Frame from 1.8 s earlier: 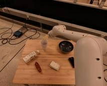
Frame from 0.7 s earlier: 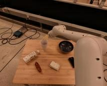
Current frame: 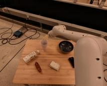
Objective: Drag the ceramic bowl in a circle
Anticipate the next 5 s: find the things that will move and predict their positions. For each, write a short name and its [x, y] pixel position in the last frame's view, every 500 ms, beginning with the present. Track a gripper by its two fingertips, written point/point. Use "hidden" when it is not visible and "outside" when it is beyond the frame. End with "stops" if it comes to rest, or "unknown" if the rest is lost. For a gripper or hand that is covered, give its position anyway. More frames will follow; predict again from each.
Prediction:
dark ceramic bowl: [66, 47] [66, 47] [66, 47] [66, 47] [66, 47] [66, 47] [66, 47] [66, 47] [66, 46] [64, 46] [61, 47]
robot's right gripper: [44, 40]/[51, 36] [44, 40]/[51, 36] [51, 43]/[58, 38] [54, 47]/[61, 42] [54, 50]/[61, 46] [55, 51]/[62, 46] [56, 51]/[62, 47] [58, 50]/[60, 49] [59, 49]/[59, 49] [59, 47]/[59, 47] [53, 47]/[54, 47]

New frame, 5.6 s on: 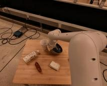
dark ceramic bowl: [56, 48] [61, 50] [67, 52] [71, 53] [72, 50] [66, 46] [59, 47] [58, 50] [61, 53] [68, 55] [72, 53]
robot's right gripper: [50, 51]/[50, 50] [54, 55]/[55, 55] [60, 56]/[61, 56] [65, 55]/[65, 54] [65, 51]/[65, 51] [59, 48]/[60, 48] [52, 49]/[52, 49] [50, 53]/[51, 53] [54, 56]/[54, 56] [60, 56]/[60, 56] [65, 55]/[66, 54]

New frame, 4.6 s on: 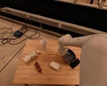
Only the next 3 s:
dark ceramic bowl: [69, 55] [73, 53] [68, 49] [65, 48] [63, 48] stops
robot's right gripper: [61, 56]/[62, 56] [65, 54]/[66, 54] [62, 51]/[62, 51] [57, 51]/[59, 50] [53, 52]/[60, 49] [53, 53]/[61, 48] [53, 51]/[62, 47]

